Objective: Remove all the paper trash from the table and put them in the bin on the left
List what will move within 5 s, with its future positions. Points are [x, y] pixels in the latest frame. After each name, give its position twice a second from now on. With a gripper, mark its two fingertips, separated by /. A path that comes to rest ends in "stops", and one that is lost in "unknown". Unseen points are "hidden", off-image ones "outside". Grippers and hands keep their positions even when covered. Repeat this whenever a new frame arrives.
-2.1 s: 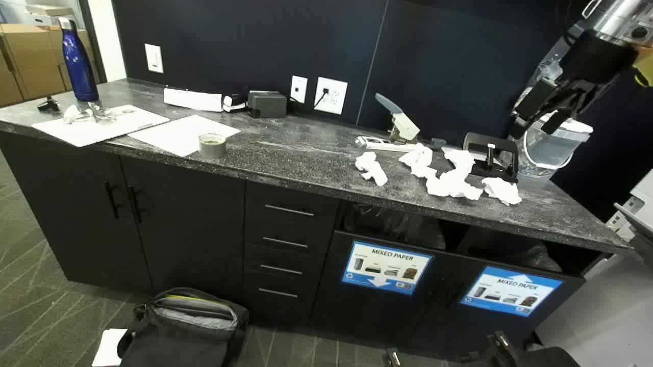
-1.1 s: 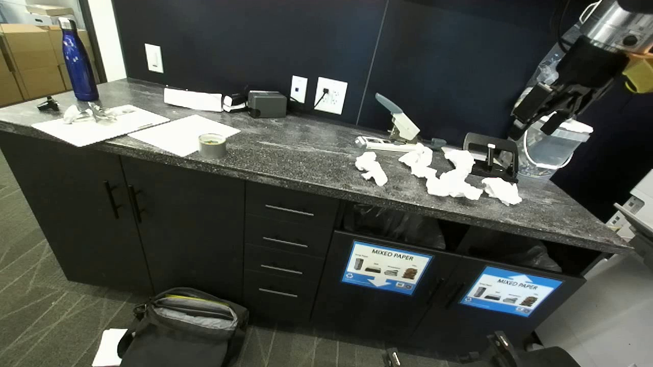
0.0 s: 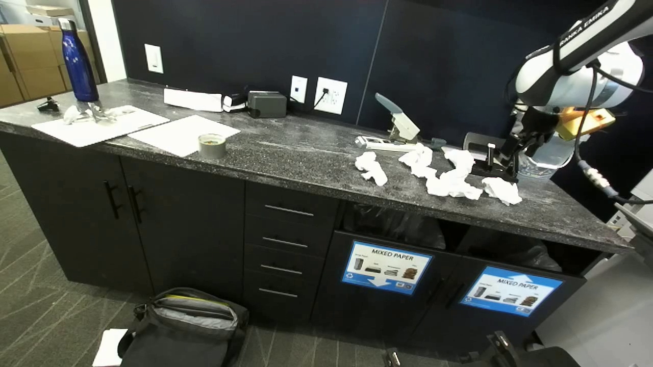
crumpled white paper: [501, 190] [501, 190] [501, 190] [502, 190] [502, 190] [502, 191] [492, 196] [488, 197] [495, 218] [469, 253] [461, 261]
gripper: [527, 155]/[505, 164] [526, 170]/[510, 179] [520, 177]/[508, 186] [514, 182]/[503, 190] [509, 190]/[502, 195] [506, 195]/[504, 196] [495, 201]/[493, 201] [492, 197]/[489, 197] [501, 221]/[497, 221] [474, 258]/[470, 259] [466, 266]/[463, 267]

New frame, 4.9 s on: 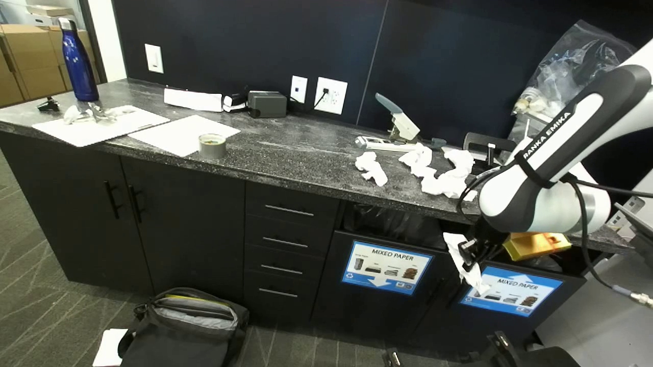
crumpled white paper: [464, 263] [451, 258] [438, 258] [419, 256] [409, 241] [407, 233] [406, 229] [403, 227] hidden hidden hidden
gripper: [469, 267]/[465, 268] [449, 257]/[445, 259] [441, 259]/[437, 261] [419, 261]/[415, 262] [408, 244]/[404, 245] [408, 234]/[404, 234] [408, 230]/[404, 230] [408, 230]/[401, 228] [416, 229]/[396, 225] [420, 228]/[396, 224] [422, 238]/[398, 236]

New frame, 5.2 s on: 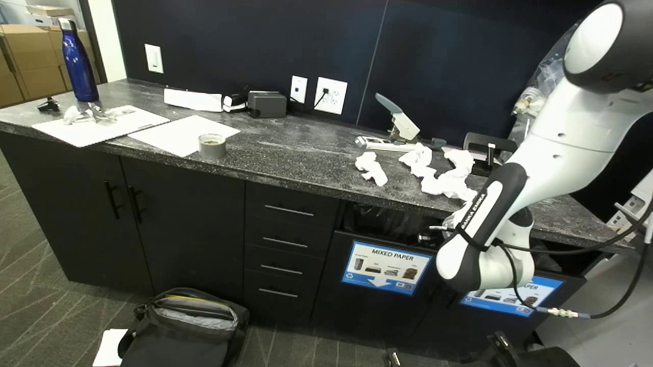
gripper: [431, 246]/[407, 245] [467, 218]/[439, 221] [468, 158]/[439, 164] [475, 133]/[446, 142] [481, 135]/[453, 143] [479, 143]/[453, 146] [472, 158]/[448, 158] [472, 163]/[448, 165] [470, 172]/[447, 175] [471, 173]/[458, 175] [468, 179]/[466, 179]

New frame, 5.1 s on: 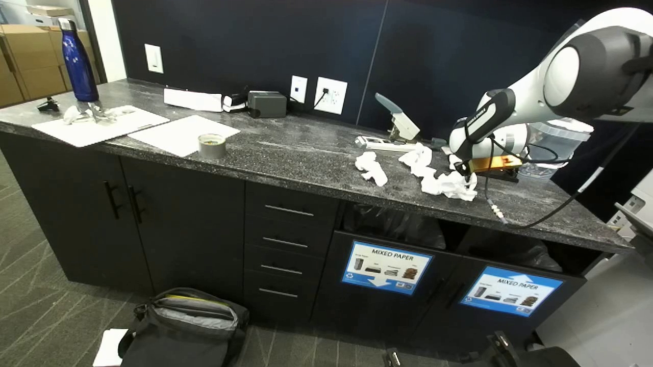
crumpled white paper: [463, 172] [497, 169] [516, 186] [502, 229] [464, 266] [436, 259] [409, 245] [406, 231] [401, 225] hidden hidden
gripper: [469, 180]/[467, 180] [505, 173]/[502, 174] [532, 186]/[529, 187] [518, 231]/[515, 232] [479, 273]/[477, 274] [428, 280]/[426, 281] [410, 260]/[409, 260] [409, 242]/[407, 242] [404, 238]/[402, 238] [401, 230]/[399, 230] [401, 229]/[399, 229]

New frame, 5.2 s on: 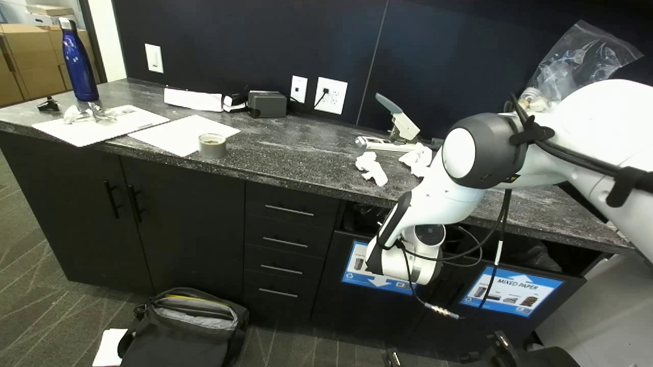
gripper: [405, 229]/[397, 228] [409, 228]/[388, 227] [414, 235]/[388, 237] [435, 239]/[408, 247] [451, 203]/[426, 215] [442, 159]/[420, 175] [436, 146]/[414, 159] [429, 144]/[407, 153] [434, 151]/[412, 158] [431, 158]/[409, 163] [424, 166]/[413, 168]

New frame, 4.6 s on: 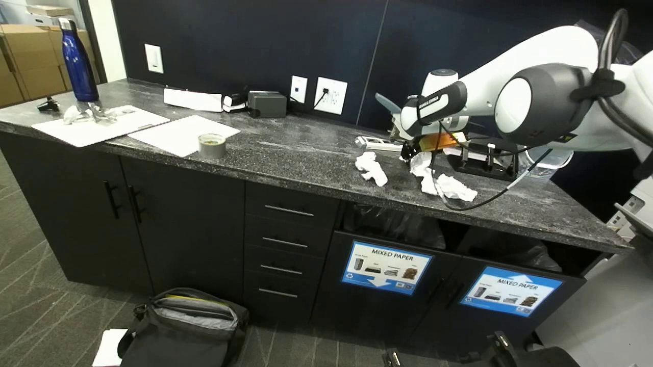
crumpled white paper: [418, 163] [417, 164] [412, 160] [402, 155] [399, 159] [408, 179] [425, 207] [437, 241] [430, 251] [425, 249] [410, 227]
gripper: [430, 161]/[409, 165] [423, 166]/[415, 167] [418, 163]/[416, 164] [403, 156]/[401, 156] [402, 159]/[399, 160] [411, 175]/[408, 176] [429, 206]/[425, 207] [450, 253]/[447, 254] [432, 260]/[429, 262] [428, 254]/[424, 255] [410, 240]/[407, 240]

